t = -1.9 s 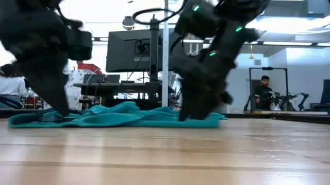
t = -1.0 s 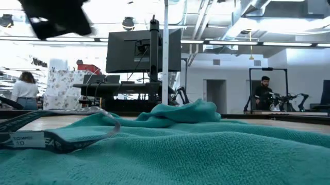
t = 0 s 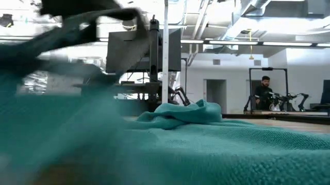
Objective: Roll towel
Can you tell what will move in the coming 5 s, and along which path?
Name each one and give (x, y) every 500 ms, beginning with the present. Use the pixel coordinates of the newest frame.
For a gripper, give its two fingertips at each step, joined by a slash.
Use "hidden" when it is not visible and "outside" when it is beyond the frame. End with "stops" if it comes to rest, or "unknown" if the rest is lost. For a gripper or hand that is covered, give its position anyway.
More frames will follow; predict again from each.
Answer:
teal towel: (157, 140) (170, 142) (183, 144) (188, 145) (188, 145) (188, 143) (192, 141) stops
robot's left gripper: (127, 12)/outside (155, 71)/(158, 67) (166, 112)/(169, 111) (168, 115)/(168, 115) (152, 117)/(152, 117) (133, 85)/(133, 85) (120, 88)/(120, 88) (112, 75)/(112, 70) outside outside (95, 109)/(77, 109)
robot's right gripper: outside (295, 84)/(289, 94) (253, 91)/(259, 98) (247, 91)/(254, 98) (250, 92)/(259, 100) (260, 94)/(274, 104) (267, 101)/(280, 111) (302, 91)/(288, 102) outside outside outside

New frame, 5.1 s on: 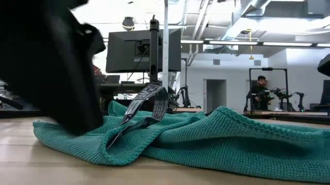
teal towel: (193, 140) (197, 138) (191, 135) (171, 142) (162, 147) (163, 148) (165, 149) stops
robot's left gripper: (99, 122)/(87, 125) (131, 120)/(139, 119) (136, 116)/(136, 116) outside outside stops

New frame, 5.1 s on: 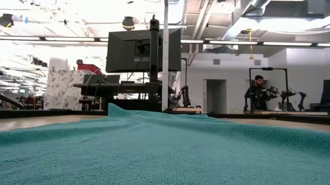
robot's left gripper: outside outside (99, 90)/(101, 88) (109, 112)/(113, 111) (104, 113)/(110, 110) (70, 133)/(76, 132) (67, 112)/(71, 109) (113, 67)/(120, 63) (112, 111)/(120, 107) (121, 116)/(128, 111) (123, 117)/(130, 112)
robot's right gripper: outside outside/(302, 41) (219, 97)/(223, 99) (200, 102)/(207, 103) (196, 116)/(202, 116) (204, 117)/(210, 117) (204, 108)/(210, 109) (191, 88)/(196, 92) (188, 91)/(195, 97) (189, 92)/(196, 97) (191, 92)/(198, 98)

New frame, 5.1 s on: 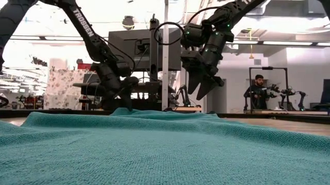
robot's left gripper: (124, 118)/(132, 112) (133, 112)/(137, 109) (123, 116)/(128, 113) (125, 115)/(126, 114) (144, 75)/(144, 75) (144, 102)/(144, 101) (143, 89)/(148, 86) (144, 118)/(148, 114) (144, 113)/(147, 110) (146, 109)/(146, 108) (129, 93)/(129, 93)
robot's right gripper: (191, 92)/(198, 98) (192, 93)/(199, 98) (193, 93)/(200, 99) (193, 93)/(199, 98) (196, 70)/(201, 76) (207, 65)/(210, 71) (205, 65)/(208, 71) (203, 64)/(207, 71) (202, 64)/(206, 70) (203, 64)/(206, 71) (201, 98)/(206, 102)

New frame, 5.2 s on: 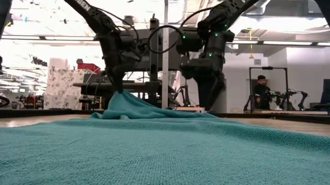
robot's left gripper: (122, 93)/(122, 93) (125, 87)/(126, 87) (123, 90)/(125, 90) (122, 91)/(124, 91) (123, 91)/(125, 91) (123, 91)/(125, 91) (130, 83)/(132, 80) (105, 39)/(103, 29) outside outside outside
robot's right gripper: (203, 105)/(208, 109) (200, 103)/(206, 106) (186, 97)/(193, 102) (179, 109)/(184, 113) (193, 113)/(197, 116) (202, 101)/(206, 103) (198, 62)/(201, 66) (250, 8)/(242, 26) outside outside outside

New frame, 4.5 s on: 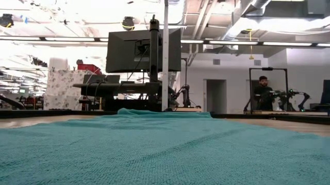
teal towel: (164, 150) (164, 150) (164, 150) (164, 140) (165, 115) (165, 91) (165, 69) (165, 85) (165, 86) (164, 100) (163, 110)
robot's left gripper: outside outside outside outside outside outside outside outside outside (81, 55)/(81, 55) (104, 75)/(104, 75)
robot's right gripper: outside outside outside outside outside outside outside outside outside (243, 60)/(243, 60) (225, 84)/(225, 84)

